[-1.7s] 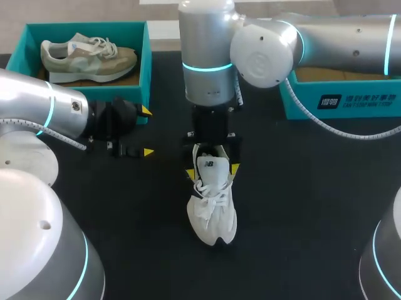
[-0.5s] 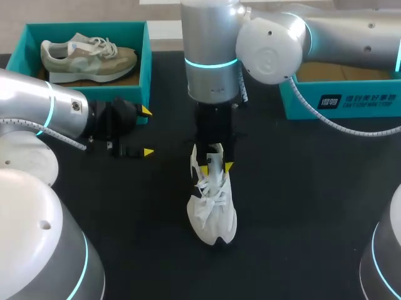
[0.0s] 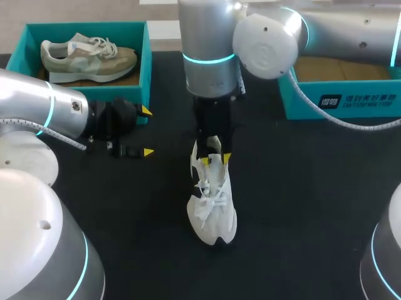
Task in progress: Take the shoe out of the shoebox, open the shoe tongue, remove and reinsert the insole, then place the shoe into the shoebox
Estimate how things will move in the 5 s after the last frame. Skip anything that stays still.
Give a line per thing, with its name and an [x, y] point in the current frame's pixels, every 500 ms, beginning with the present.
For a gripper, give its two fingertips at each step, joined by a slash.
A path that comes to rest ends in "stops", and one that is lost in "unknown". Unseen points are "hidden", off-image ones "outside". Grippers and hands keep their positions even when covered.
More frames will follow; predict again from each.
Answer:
white sneaker: [214, 191] [214, 191] [214, 191] [214, 191] [214, 191] [210, 184] [205, 173] [216, 160] [238, 145] [260, 130] [295, 106]
robot's right gripper: [208, 168]/[221, 165] [208, 164]/[217, 162] [206, 141]/[222, 129] [206, 138]/[211, 125] [207, 147]/[207, 133] [209, 143]/[210, 140] [208, 125]/[208, 122] [216, 95]/[216, 92] [216, 93]/[216, 90] [256, 76]/[256, 73] [300, 44]/[300, 41]

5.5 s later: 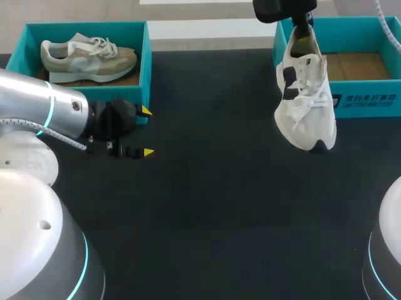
white sneaker: [306, 92] [331, 82] [365, 66] [382, 60] [391, 62] [382, 57] [369, 51] [363, 42] [360, 39] [357, 46] [354, 54]
robot's right gripper: [302, 43]/[301, 41] [320, 33]/[319, 31] [364, 22]/[363, 20] [370, 20]/[370, 17] [395, 16]/[395, 13] outside outside outside outside outside outside

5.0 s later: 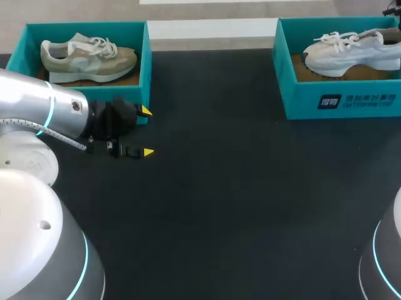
white sneaker: [354, 54] [354, 61] [354, 69] [354, 77] [354, 80] stops
robot's left gripper: [149, 120]/[150, 152] [149, 120]/[150, 152] [149, 120]/[150, 152] [149, 120]/[150, 152] [149, 120]/[150, 152] [149, 120]/[150, 152] [149, 120]/[150, 152] [149, 120]/[150, 152] [139, 109]/[134, 141] [125, 104]/[105, 131] [122, 110]/[92, 126]
robot's right gripper: outside outside outside outside [400, 83]/outside [392, 85]/outside [388, 67]/outside [387, 47]/outside stops

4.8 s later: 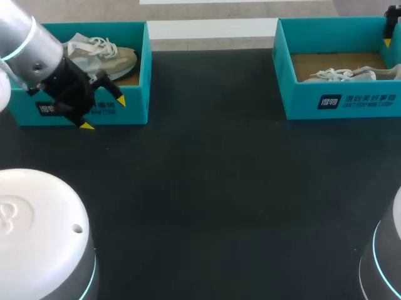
robot's left gripper: [122, 107]/[95, 128] [116, 84]/[84, 95] [84, 63]/[55, 62] [68, 47]/[38, 47] [62, 43]/[33, 44] [61, 45]/[32, 44] [60, 37]/[30, 34] [55, 38]/[29, 36] [48, 44]/[38, 43] [48, 49]/[39, 48] [51, 55]/[41, 55]

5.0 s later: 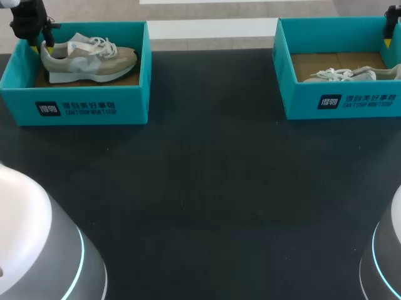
beige sneaker: [88, 60] [87, 60] [78, 44] [69, 33] [67, 34] [77, 32] [105, 36] [129, 50] [137, 64] [171, 88] [223, 119]
robot's left gripper: [51, 55]/[41, 55] [45, 54]/[42, 54] [33, 34]/[30, 33] [21, 12]/[17, 11] [17, 15]/[13, 14] [20, 11]/[15, 10] [45, 17]/[41, 17] [70, 34]/[66, 34] [71, 45]/[67, 44] [111, 75]/[106, 75] [163, 110]/[158, 109]

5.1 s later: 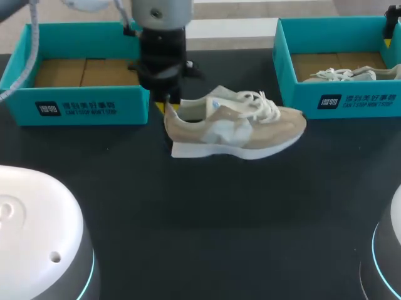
beige sneaker: [233, 126] [233, 147] [232, 167] [229, 179] [219, 186] [214, 190] stops
robot's left gripper: [170, 115]/[166, 115] [177, 137]/[173, 137] [178, 162]/[174, 162] [178, 177]/[174, 177] [166, 176]/[162, 176] [166, 184]/[155, 183] [180, 164]/[145, 170] [157, 156]/[124, 172] [145, 158]/[116, 183] [131, 161]/[112, 194] [125, 162]/[116, 196]

